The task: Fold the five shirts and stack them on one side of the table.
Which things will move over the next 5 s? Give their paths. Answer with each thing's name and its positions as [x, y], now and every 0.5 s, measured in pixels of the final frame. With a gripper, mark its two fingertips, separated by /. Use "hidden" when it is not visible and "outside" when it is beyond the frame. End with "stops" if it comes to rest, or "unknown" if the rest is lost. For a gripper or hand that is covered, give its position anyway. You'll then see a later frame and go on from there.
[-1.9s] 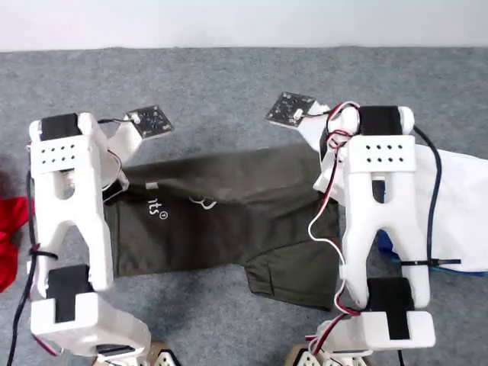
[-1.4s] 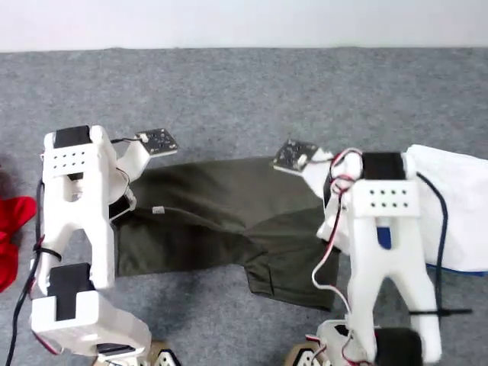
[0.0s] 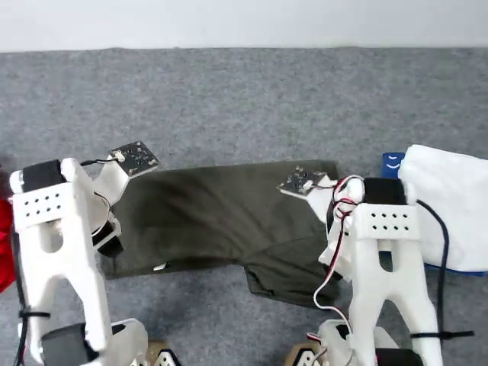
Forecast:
left gripper: [117, 253]/[103, 250] [140, 244]/[128, 241] [132, 250]/[121, 247] [116, 260]/[107, 257] [132, 233]/[123, 231] [230, 250]/[225, 244] [289, 291]/[285, 275] [297, 312]/[294, 287] [298, 309]/[293, 284] [300, 302]/[294, 281] [298, 298]/[294, 287]
right gripper: [329, 276]/[343, 268] [319, 238]/[333, 232] [316, 224]/[328, 219] [314, 217]/[325, 212] [329, 201]/[339, 197] [375, 228]/[384, 226] [405, 243]/[414, 243] [412, 244]/[421, 244] stops

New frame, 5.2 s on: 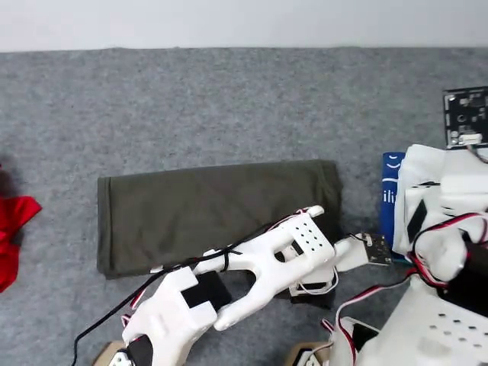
dark olive green shirt: [227, 223] [225, 221] [222, 218] [218, 215] stops
left gripper: [297, 296]/[294, 290] [299, 278]/[296, 273] [291, 252]/[288, 247] [269, 222]/[266, 218] [267, 209]/[262, 204] [261, 220]/[253, 210] [242, 223]/[234, 214] [255, 218]/[248, 209] [270, 219]/[262, 211] [267, 216]/[259, 207] [250, 214]/[242, 205]

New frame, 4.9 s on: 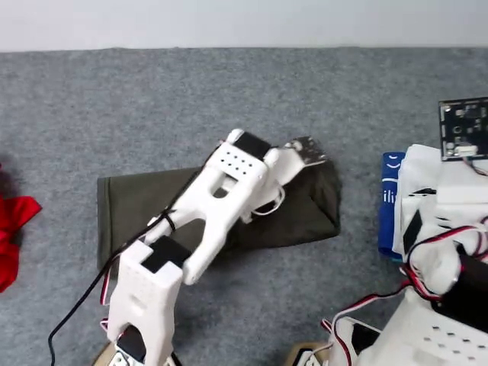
dark olive green shirt: [217, 214] [217, 214] [217, 214] [217, 214] [216, 213] [201, 212] [200, 208] [229, 208] [249, 208] [255, 207] [256, 206]
left gripper: [253, 215]/[246, 206] [239, 212]/[230, 202] [166, 198]/[137, 192] [124, 220]/[88, 218] [118, 221]/[103, 220] [99, 224]/[93, 224] [97, 202]/[91, 202] [162, 191]/[156, 189] [244, 203]/[239, 199] [260, 191]/[249, 185] [252, 170]/[233, 161]

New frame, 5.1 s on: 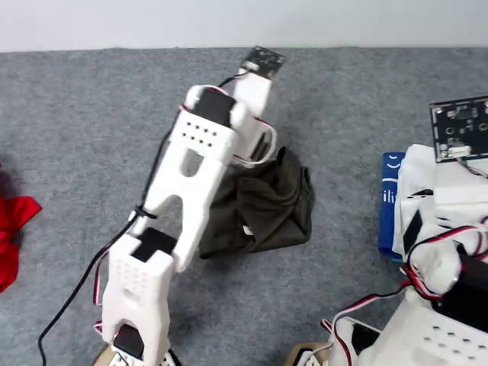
dark olive green shirt: [256, 206] [256, 206] [256, 206] [256, 206] [262, 208] [268, 211] [270, 212] [268, 211] stops
left gripper: [250, 166]/[230, 156] [248, 200]/[236, 192] [287, 229]/[280, 221] [226, 191]/[218, 186] [236, 195]/[229, 191] [246, 200]/[240, 196] [249, 199]/[243, 195] [247, 194]/[241, 190] [232, 180]/[226, 176] [247, 181]/[241, 177] [271, 207]/[264, 203]

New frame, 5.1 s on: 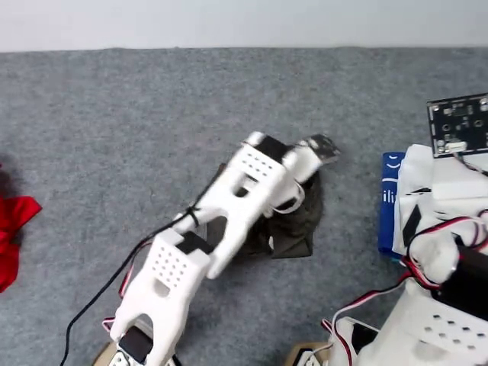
dark olive green shirt: [265, 210] [270, 214] [275, 218] [270, 216] [266, 213] [261, 211] [263, 213] [262, 214] [259, 216] [256, 217] [254, 216]
left gripper: [274, 213]/[268, 208] [265, 202]/[259, 197] [256, 191]/[250, 186] [240, 182]/[234, 178] [224, 174]/[218, 170] [207, 166]/[201, 162] [213, 166]/[207, 163] [228, 205]/[222, 201] [218, 224]/[212, 219] [219, 202]/[213, 198] [207, 186]/[201, 182]

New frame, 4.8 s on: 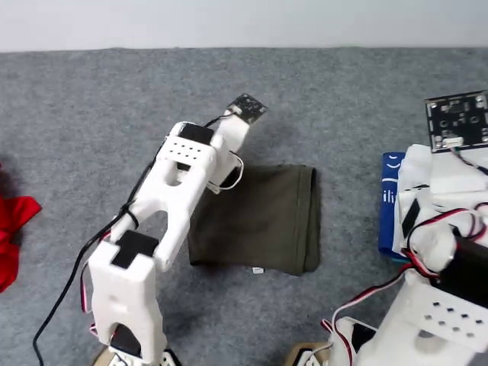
left gripper: [220, 191]/[213, 186] [186, 178]/[180, 175] [148, 164]/[140, 162] [86, 187]/[78, 187] [63, 210]/[55, 211] [62, 216]/[54, 218] [63, 217]/[55, 219] stops
right gripper: [406, 244]/[416, 244] [383, 249]/[393, 248] [352, 256]/[362, 253] [305, 262]/[323, 253] [283, 266]/[307, 253] [279, 267]/[306, 252] [284, 262]/[311, 248] [283, 261]/[308, 247] [285, 261]/[305, 250] [296, 258]/[308, 251] [307, 251]/[314, 247]

